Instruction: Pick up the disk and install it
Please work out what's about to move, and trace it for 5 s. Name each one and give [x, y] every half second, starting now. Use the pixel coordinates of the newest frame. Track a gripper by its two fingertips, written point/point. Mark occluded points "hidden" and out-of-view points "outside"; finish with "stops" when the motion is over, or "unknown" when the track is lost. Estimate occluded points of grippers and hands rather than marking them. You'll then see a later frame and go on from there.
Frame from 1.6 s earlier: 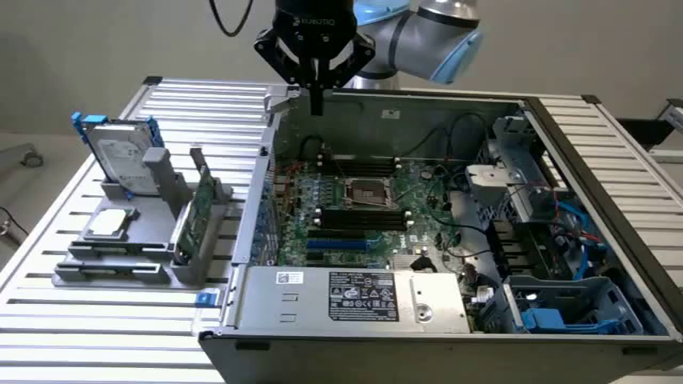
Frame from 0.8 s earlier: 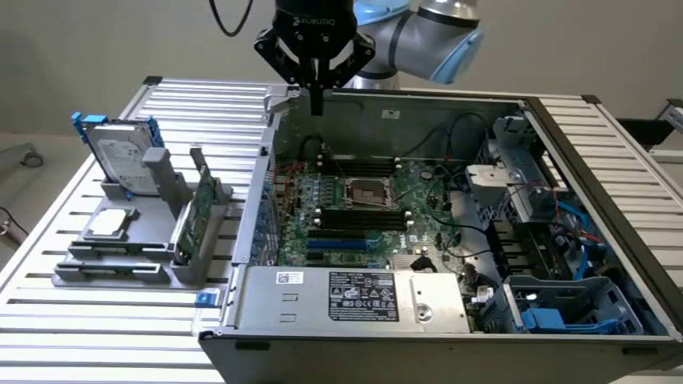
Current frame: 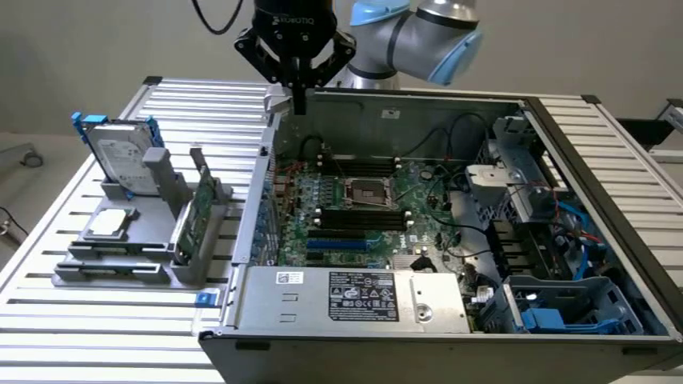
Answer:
gripper: [301, 112]/[300, 112] [283, 111]/[282, 111] [264, 110]/[264, 110] [247, 110]/[246, 110] [230, 109]/[230, 109] [213, 107]/[213, 107] [197, 105]/[196, 105] [181, 103]/[180, 103] [164, 101]/[164, 101] [149, 99]/[148, 99] [133, 97]/[133, 97]

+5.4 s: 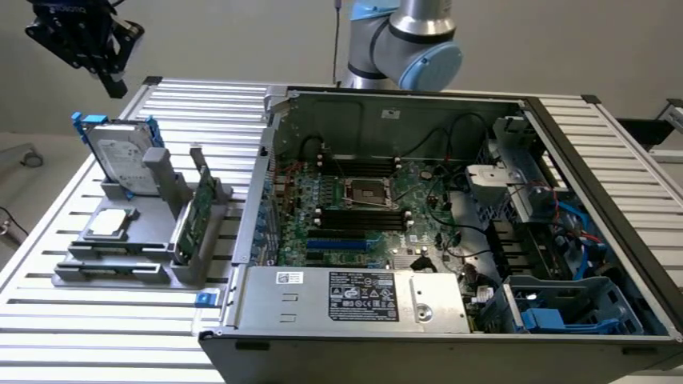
gripper: [120, 95]/[120, 95] [104, 93]/[104, 93] [88, 92]/[88, 92] [82, 91]/[82, 91] [82, 91]/[82, 91] [82, 91]/[82, 91] [83, 91]/[82, 91] [83, 92]/[83, 92] [83, 93]/[83, 93] stops

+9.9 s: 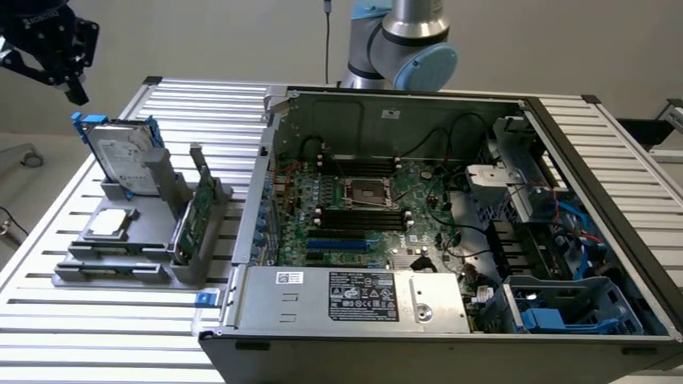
gripper: [80, 102]/[80, 102] [79, 102]/[79, 103] [79, 103]/[79, 103] [80, 103]/[80, 103] [81, 103]/[81, 103] [82, 103]/[82, 103] [82, 101]/[80, 104] [87, 98]/[78, 110] [92, 100]/[81, 116] [95, 104]/[85, 121] [98, 109]/[88, 125]

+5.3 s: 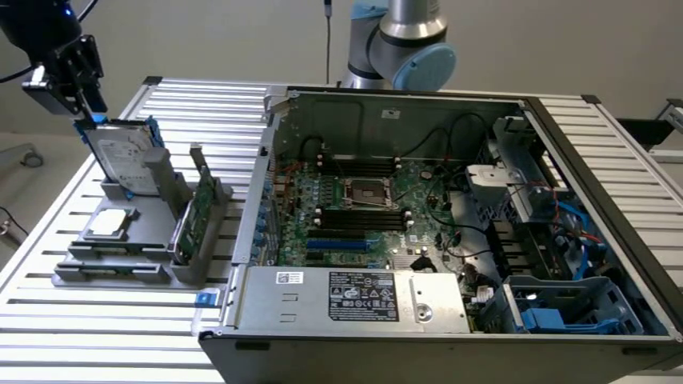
gripper: [100, 111]/[90, 128] [103, 116]/[93, 132] [105, 121]/[96, 137] [108, 126]/[98, 142] [110, 130]/[101, 147] [110, 132]/[101, 148] stops

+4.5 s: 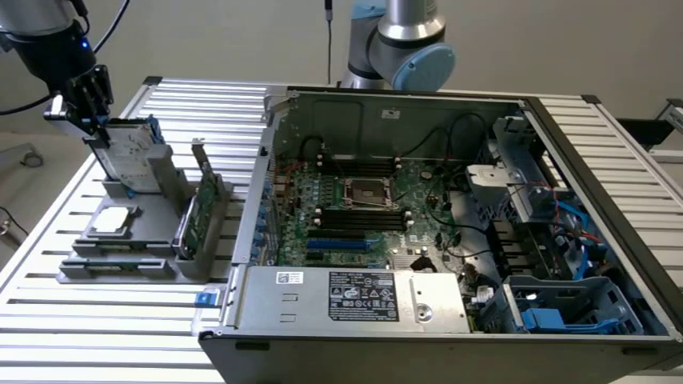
gripper: [109, 136]/[103, 146] [109, 136]/[103, 146] [108, 136]/[103, 146] [103, 126]/[97, 136] [100, 122]/[94, 132] [102, 125]/[96, 135] [104, 129]/[98, 139] [107, 134]/[101, 144] stops

